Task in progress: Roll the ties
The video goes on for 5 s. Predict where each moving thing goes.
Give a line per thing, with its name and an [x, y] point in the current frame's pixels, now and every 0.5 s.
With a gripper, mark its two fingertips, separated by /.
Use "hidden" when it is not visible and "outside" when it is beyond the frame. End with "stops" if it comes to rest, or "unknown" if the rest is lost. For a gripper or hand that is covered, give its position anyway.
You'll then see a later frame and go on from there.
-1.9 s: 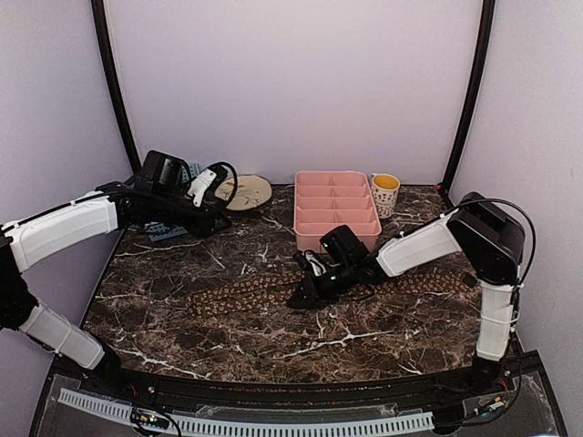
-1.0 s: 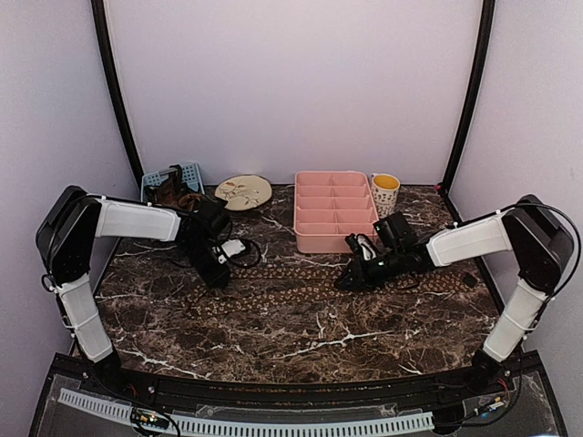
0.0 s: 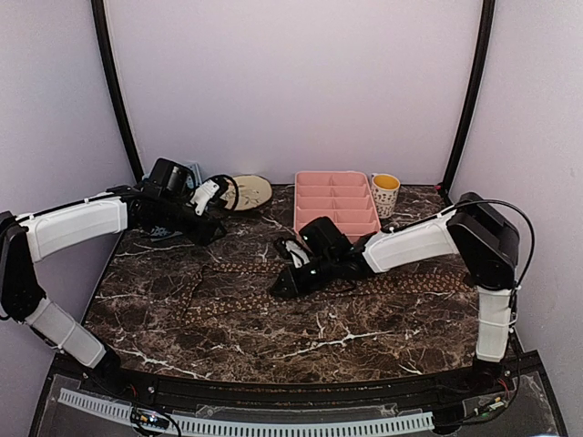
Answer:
brown floral tie: [326, 288] [308, 294] [280, 295] [274, 297] [268, 300] [254, 309] [250, 313] [250, 314] [245, 315] stops
robot's left gripper: [211, 222]/[225, 233] [207, 216]/[224, 227] [234, 217]/[246, 226] [321, 262]/[327, 274] [320, 272]/[322, 276] [293, 291]/[293, 292] [292, 305]/[293, 305] [299, 316]/[300, 317] [304, 319]/[305, 320] [311, 321]/[311, 322] [309, 322]/[309, 323]
robot's right gripper: [271, 294]/[277, 293] [233, 306]/[238, 306] [279, 268]/[286, 271] [356, 274]/[361, 276] [359, 286]/[364, 288] [345, 316]/[350, 317] [354, 309]/[360, 311] [354, 313]/[360, 315] [352, 314]/[357, 316] [350, 313]/[356, 315] [338, 316]/[345, 318]

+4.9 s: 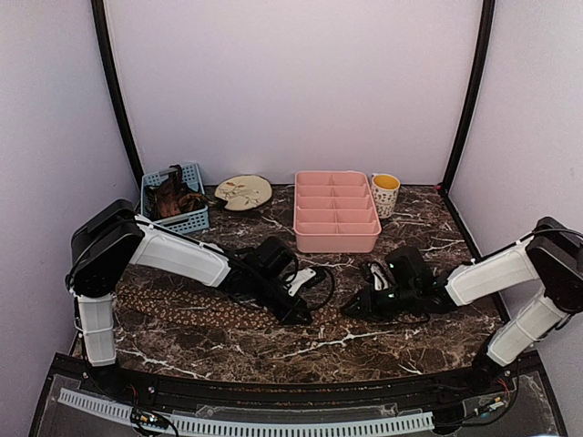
brown floral tie: [242, 315] [242, 315] [246, 314] [250, 313] [261, 314] [272, 314] [279, 314] [282, 313] [332, 305] [345, 304] [346, 304]
robot's left gripper: [310, 322]/[310, 322] [309, 323]/[309, 323] [308, 323]/[309, 324] [300, 307]/[311, 320] [281, 289]/[294, 306] [269, 270]/[290, 293] [245, 235]/[273, 252] [245, 237]/[273, 253] [265, 254]/[283, 273] [285, 293]/[292, 305] [297, 307]/[298, 310]
robot's right gripper: [341, 312]/[347, 315] [331, 316]/[336, 318] [337, 314]/[338, 314] [348, 317]/[348, 317] [369, 317]/[370, 317] [385, 315]/[391, 316] [334, 292]/[348, 295] [318, 314]/[331, 318] [382, 283]/[396, 287] [367, 286]/[378, 289] [361, 286]/[372, 288]

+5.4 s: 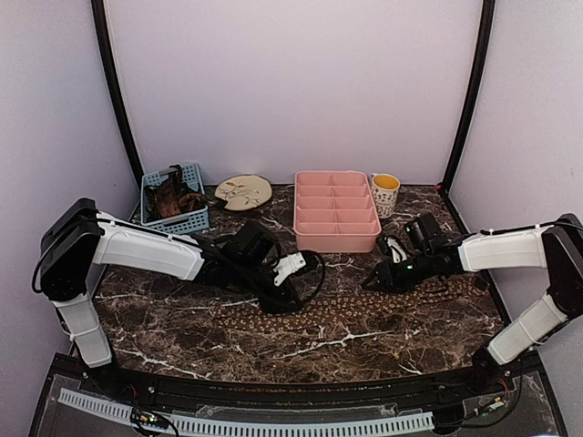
brown floral tie: [346, 305] [346, 305] [348, 307] [348, 308] [348, 308] [345, 304] [339, 298] [340, 294] [343, 287] [343, 287] [352, 285]
robot's left gripper: [295, 294]/[302, 307] [293, 307]/[294, 310] [295, 309]/[296, 311] [289, 308]/[297, 326] [288, 309]/[295, 336] [288, 298]/[291, 308] [281, 296]/[288, 317] [275, 288]/[282, 307] [275, 279]/[281, 299] [242, 289]/[248, 309] [227, 269]/[234, 288]
robot's right gripper: [362, 287]/[372, 289] [362, 287]/[372, 288] [363, 288]/[373, 290] [362, 288]/[372, 290] [358, 290]/[368, 292] [371, 287]/[383, 291] [411, 291]/[432, 306] [421, 278]/[439, 294] [420, 266]/[437, 281] [411, 262]/[428, 276] [392, 246]/[410, 256]

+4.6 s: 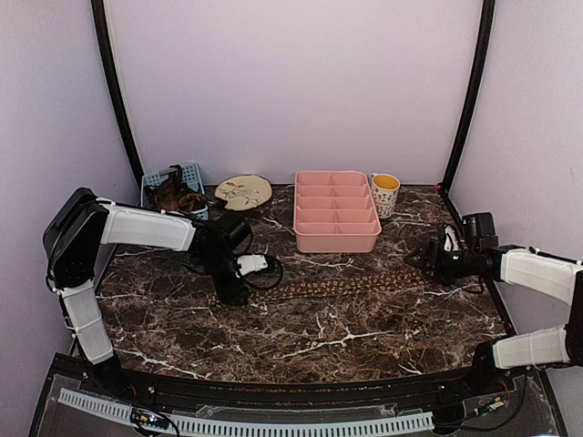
brown floral tie: [343, 287] [355, 284] stops
robot's left gripper: [237, 284]/[243, 303] [223, 266]/[232, 288] [211, 201]/[239, 212] [225, 249]/[237, 241] [229, 277]/[241, 266] [221, 269]/[237, 258] [219, 247]/[239, 242] [214, 250]/[235, 247] [213, 253]/[234, 252] [216, 256]/[238, 257] [195, 275]/[212, 270]
robot's right gripper: [405, 259]/[421, 272] [386, 238]/[405, 247] [373, 187]/[393, 198] [349, 221]/[362, 233] [326, 245]/[339, 258] [299, 278]/[315, 289] [288, 268]/[306, 275] [302, 249]/[322, 256] [308, 246]/[327, 251] [320, 276]/[336, 274] [311, 272]/[327, 268]

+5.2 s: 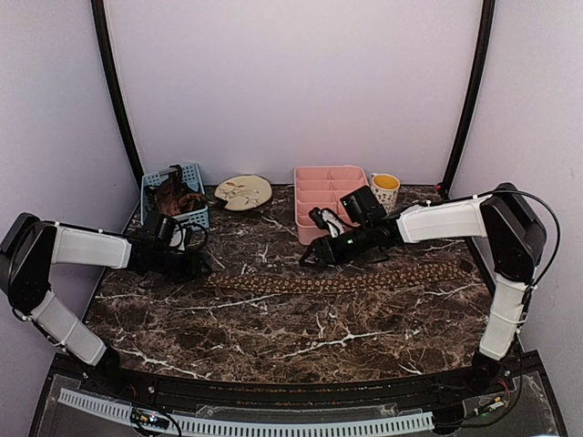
brown floral tie: [352, 283] [352, 283] [352, 283] [358, 281] [363, 280] [366, 280] [366, 280] [366, 280] [368, 281] [376, 281] [385, 283]
robot's left gripper: [200, 275]/[211, 271] [203, 279]/[211, 276] [207, 279]/[207, 279] [213, 267]/[214, 267] [248, 264]/[249, 263] [276, 271]/[277, 271] [270, 266]/[283, 262] [249, 214]/[267, 233] [244, 247]/[250, 277] [252, 247]/[256, 277] [280, 272]/[279, 305]
robot's right gripper: [300, 264]/[315, 262] [290, 256]/[303, 257] [287, 259]/[299, 260] [280, 270]/[291, 272] [283, 265]/[291, 268] [291, 268]/[298, 272] [290, 269]/[298, 273] [285, 270]/[300, 276] [297, 276]/[310, 281] [321, 277]/[333, 283] [342, 280]/[354, 286]

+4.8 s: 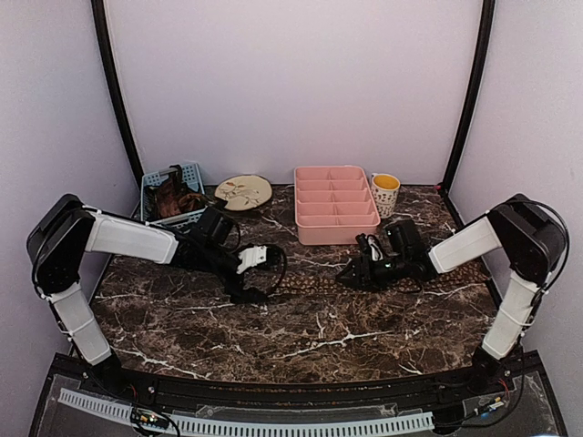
brown floral tie: [383, 282] [387, 283] [392, 282] [392, 282] [393, 282] [395, 282] [395, 282] [391, 283] [390, 283] [396, 282] [399, 282]
robot's left gripper: [269, 269]/[268, 300] [287, 267]/[286, 299] [301, 271]/[300, 297] [301, 286]/[300, 299] [300, 282]/[299, 304] [312, 286]/[312, 306] [311, 287]/[311, 304] [281, 287]/[284, 307] [290, 291]/[291, 303] [315, 279]/[316, 290] [313, 290]/[315, 298]
robot's right gripper: [337, 279]/[348, 285] [328, 277]/[338, 281] [320, 281]/[331, 286] [318, 286]/[322, 288] [318, 288]/[321, 289] stops

